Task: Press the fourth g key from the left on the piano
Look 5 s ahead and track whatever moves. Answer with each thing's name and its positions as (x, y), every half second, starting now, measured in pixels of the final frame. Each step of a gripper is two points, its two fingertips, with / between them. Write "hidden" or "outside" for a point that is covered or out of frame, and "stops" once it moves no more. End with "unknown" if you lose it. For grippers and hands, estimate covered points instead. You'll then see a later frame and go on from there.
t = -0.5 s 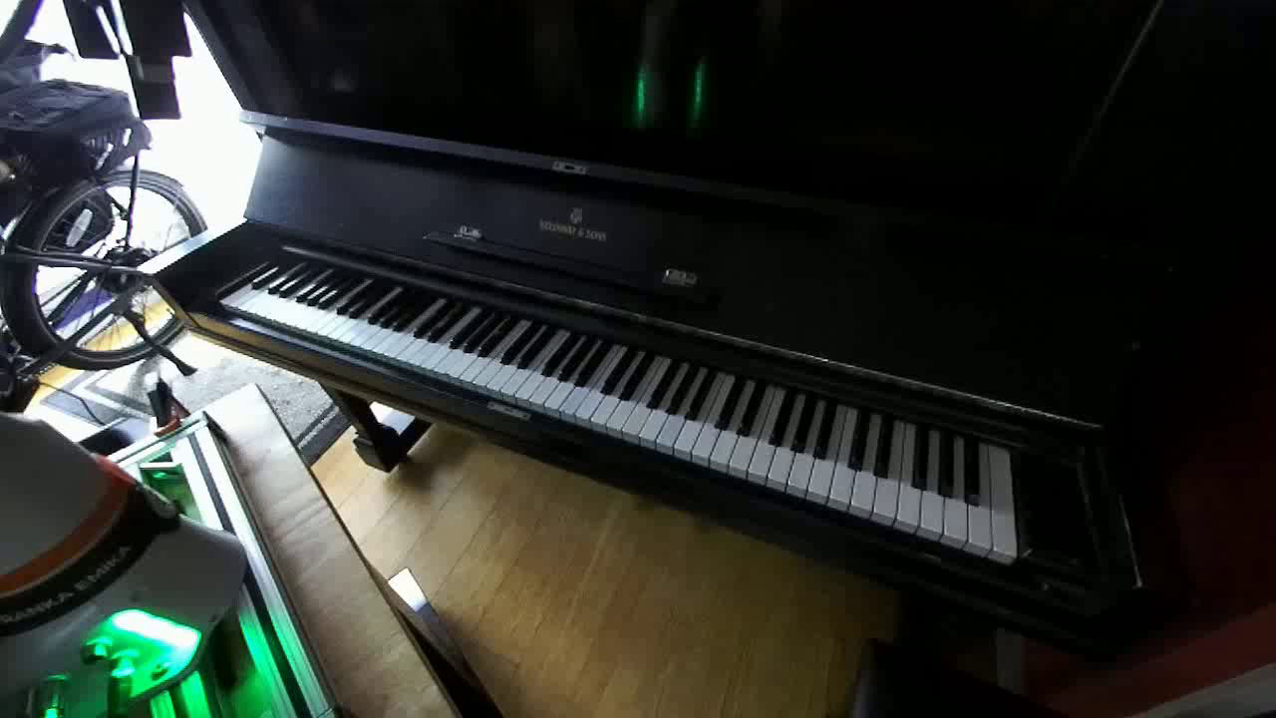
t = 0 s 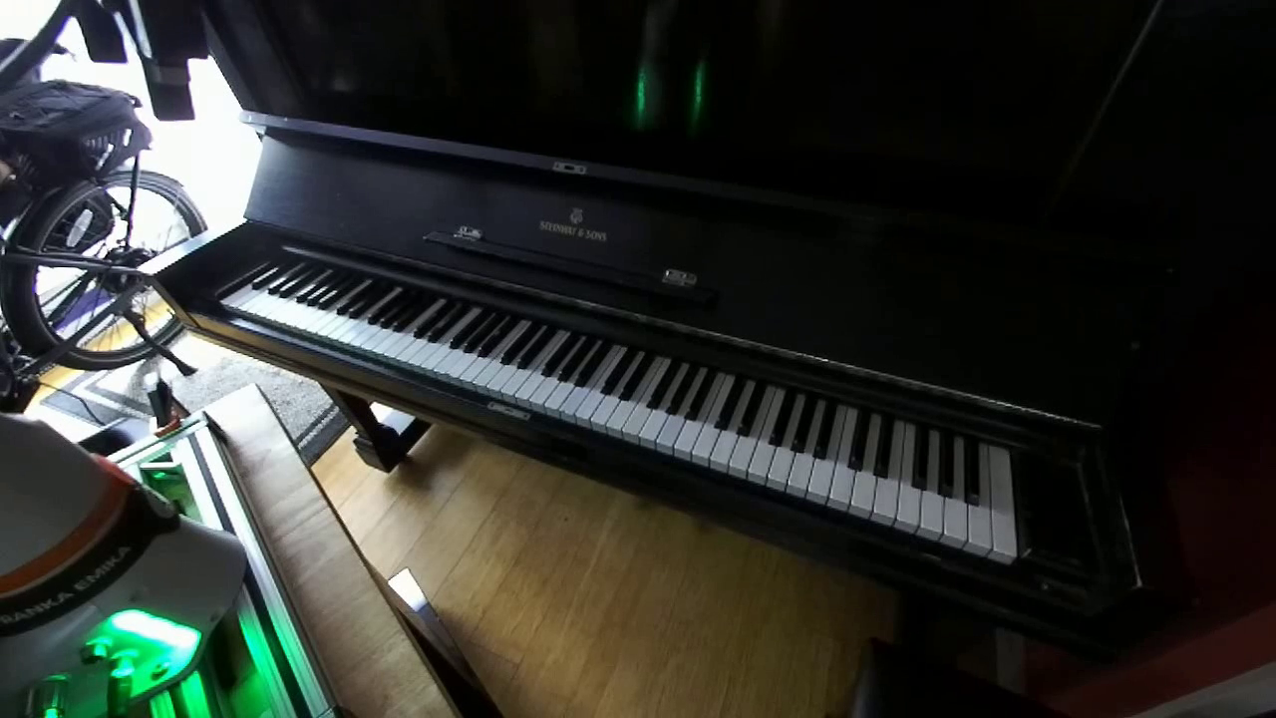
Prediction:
gripper: (178, 120)/(118, 68) (326, 148)/(248, 116) (362, 180)/(283, 153) (407, 198)/(334, 178) (472, 283)/(408, 271) (486, 321)/(424, 308) (486, 341)/(425, 324) (503, 367)/(469, 356) (517, 376)/(516, 375) (532, 384)/(531, 384) (539, 389)/(538, 389)

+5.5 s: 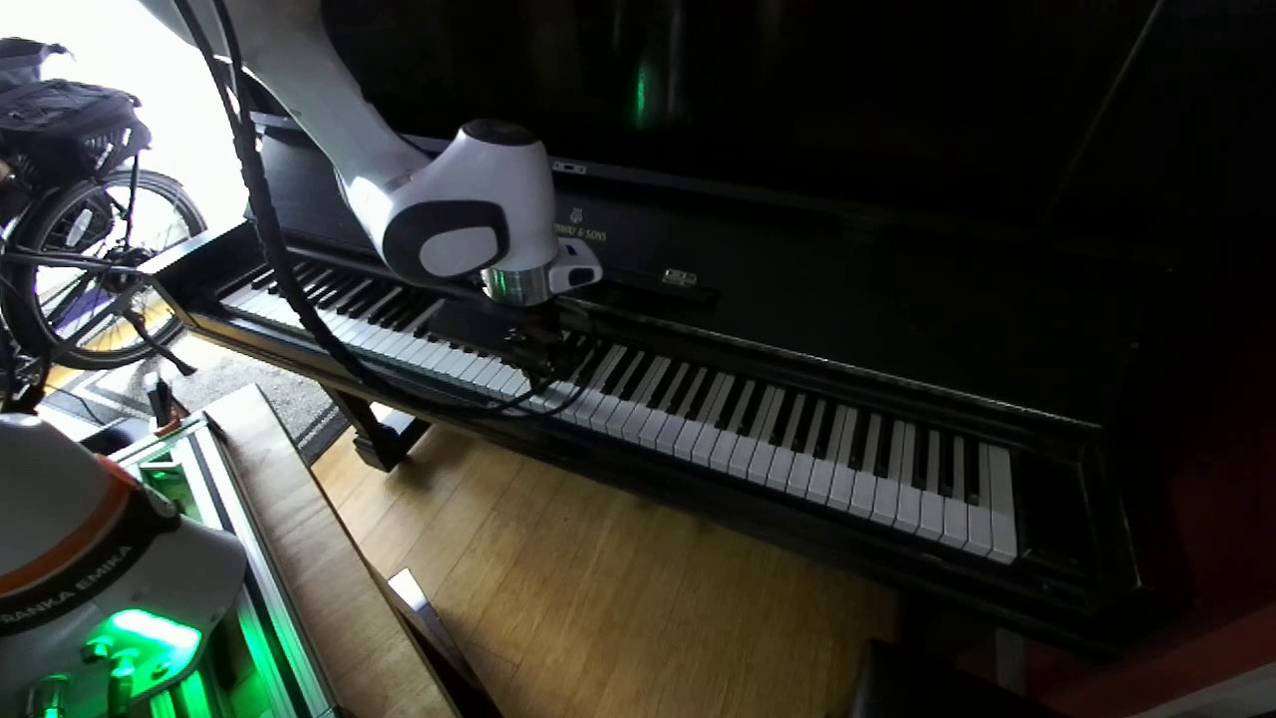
gripper: (541, 391)/(541, 391) (542, 394)/(542, 394) (542, 397)/(542, 397) (543, 397)/(542, 397) (547, 393)/(546, 392) (553, 384)/(553, 384) (574, 371)/(551, 366) (593, 352)/(539, 341) (596, 319)/(538, 311) (595, 261)/(536, 260) (583, 220)/(523, 225)

